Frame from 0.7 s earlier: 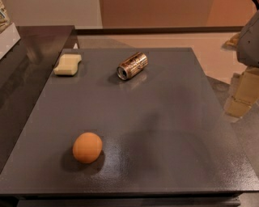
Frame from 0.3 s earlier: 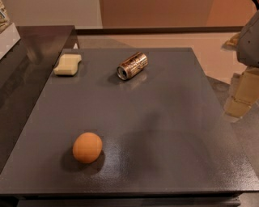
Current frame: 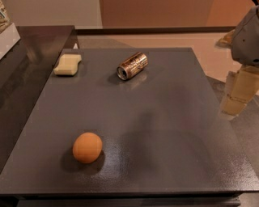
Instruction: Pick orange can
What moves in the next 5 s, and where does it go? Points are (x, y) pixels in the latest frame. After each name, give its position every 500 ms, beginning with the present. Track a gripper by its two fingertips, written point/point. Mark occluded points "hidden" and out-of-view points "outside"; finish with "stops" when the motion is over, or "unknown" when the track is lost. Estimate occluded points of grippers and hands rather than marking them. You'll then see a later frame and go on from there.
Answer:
robot gripper: (226, 118)/(216, 44) (202, 107)/(188, 38) (179, 98)/(160, 36) (160, 92)/(136, 36) (146, 86)/(117, 37) (141, 82)/(108, 38) (143, 78)/(105, 41) (144, 76)/(106, 46) (144, 75)/(110, 52) (142, 73)/(116, 59) (138, 72)/(121, 62)

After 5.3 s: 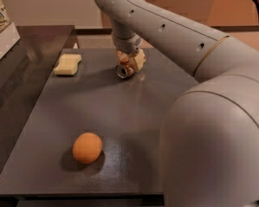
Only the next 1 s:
orange can: (131, 64) (127, 55) (124, 42)
robot gripper: (138, 71)/(122, 61) (136, 62)/(119, 52) (134, 50)/(116, 40)

